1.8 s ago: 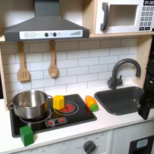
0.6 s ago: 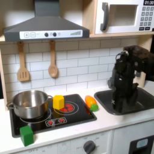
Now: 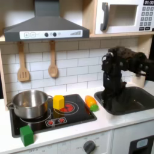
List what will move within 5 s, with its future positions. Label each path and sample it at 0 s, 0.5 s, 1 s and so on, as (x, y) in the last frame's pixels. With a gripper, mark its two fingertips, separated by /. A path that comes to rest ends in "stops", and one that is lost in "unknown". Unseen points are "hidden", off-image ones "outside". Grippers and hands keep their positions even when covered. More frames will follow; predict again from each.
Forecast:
gripper: (108, 109)/(118, 103) (101, 109)/(112, 102) (93, 105)/(104, 101) (90, 105)/(101, 102) (91, 105)/(102, 101) (91, 104)/(101, 100) (89, 98)/(99, 94) (88, 99)/(98, 96) (88, 102)/(98, 98) (87, 105)/(97, 101) (86, 105)/(95, 101)

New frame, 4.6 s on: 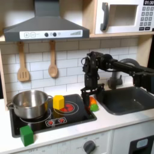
toy carrot: (91, 103) (91, 103) (90, 102) (89, 102) (90, 101) (90, 101) (89, 99) (88, 97) (86, 96) (82, 97) (78, 97)
gripper: (87, 105)/(97, 102) (85, 105)/(95, 101) (85, 105)/(94, 101) (87, 104)/(92, 102) (87, 104)/(93, 102) (89, 103)/(95, 100) (90, 99)/(95, 96) (90, 96)/(96, 93) (85, 98)/(91, 95) (81, 98)/(87, 95) (75, 99)/(81, 96)

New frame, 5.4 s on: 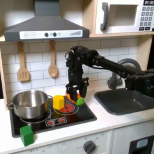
toy carrot: (75, 98) (74, 102) (74, 104) stops
gripper: (74, 100)/(79, 97) (73, 103)/(79, 101) (73, 106)/(79, 103) (72, 107)/(80, 103) (71, 107)/(80, 103) (71, 107)/(80, 102) (72, 103)/(81, 98) (74, 99)/(83, 94) (75, 101)/(85, 95) (80, 105)/(90, 99) (75, 103)/(84, 97)

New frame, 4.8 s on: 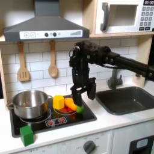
gripper: (78, 105)/(88, 99) (70, 102)/(80, 96) (64, 101)/(73, 95) (55, 100)/(64, 94) (50, 99)/(59, 93) (44, 102)/(53, 95) (43, 102)/(52, 95) (41, 103)/(50, 95) (37, 104)/(45, 96) (34, 101)/(42, 93) (31, 102)/(38, 95)

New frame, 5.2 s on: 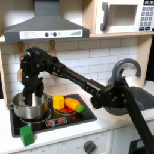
toy carrot: (74, 105) (74, 105) (75, 105) (77, 104) (80, 104) stops
steel pot: (30, 104) (30, 105) (32, 106) (39, 105) (46, 104) (50, 103) (52, 103) stops
yellow hexagonal block: (58, 102) (58, 102) (60, 102) (64, 100) (68, 98) (71, 97) (73, 97) stops
gripper: (28, 104)/(36, 97) (28, 108)/(35, 101) (30, 112)/(38, 105) (38, 113)/(45, 106) (47, 109)/(55, 103) (51, 109)/(59, 103) (54, 106)/(61, 100) (54, 105)/(61, 99) (54, 105)/(61, 99) (54, 103)/(62, 97) (56, 102)/(63, 95)

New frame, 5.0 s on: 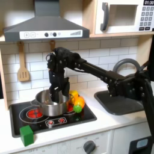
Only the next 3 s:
gripper: (56, 102)/(63, 95) (56, 97)/(64, 91) (56, 97)/(64, 90) (64, 100)/(72, 94) (78, 102)/(87, 96) (89, 107)/(98, 101) (93, 109)/(102, 103)

